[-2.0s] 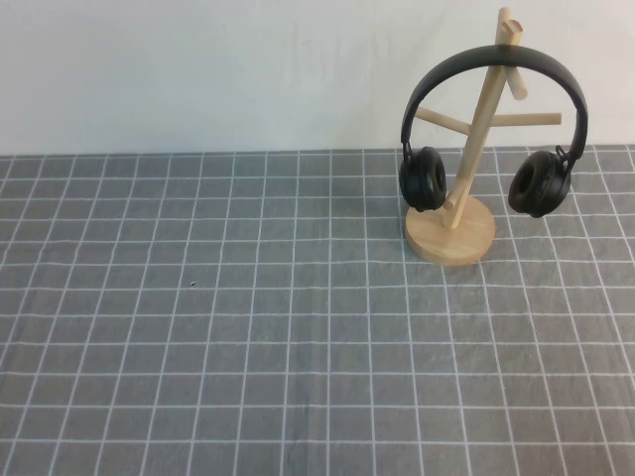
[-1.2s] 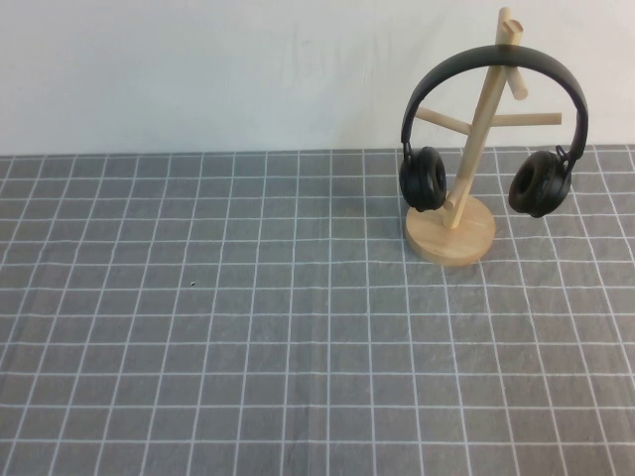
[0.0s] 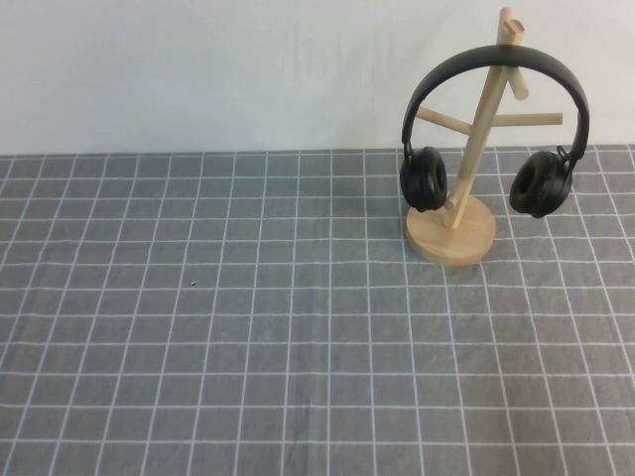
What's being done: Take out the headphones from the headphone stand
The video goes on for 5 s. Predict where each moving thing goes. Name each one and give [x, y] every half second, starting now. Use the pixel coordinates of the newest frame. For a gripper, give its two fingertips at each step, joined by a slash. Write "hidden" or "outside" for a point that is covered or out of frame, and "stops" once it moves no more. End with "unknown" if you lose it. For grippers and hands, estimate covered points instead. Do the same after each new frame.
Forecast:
robot's right gripper: outside outside [516, 122]/[518, 120] [476, 60]/outside [488, 61]/outside [486, 40]/outside outside outside [492, 45]/outside [489, 34]/outside [507, 17]/outside

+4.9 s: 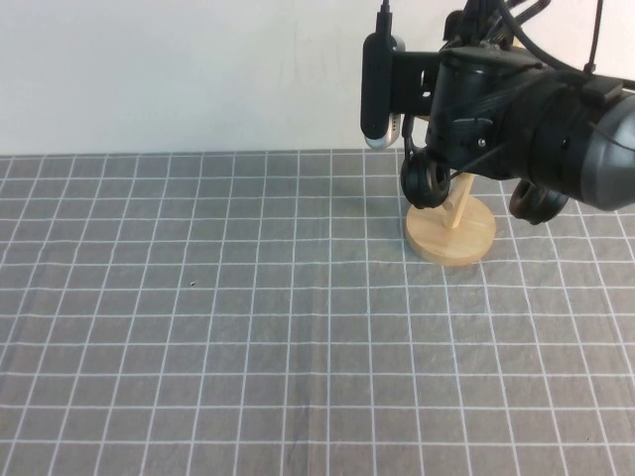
black headphones: [495, 136] [467, 152] [445, 158] [341, 305] [324, 346] [333, 383] [347, 397] stops
robot's right gripper: [505, 29]/outside outside outside [396, 225]/[396, 225] [350, 243]/[350, 243] [357, 307]/[361, 294] [353, 280]/[368, 254] [399, 294]/[399, 293] [478, 273]/[478, 272] outside outside

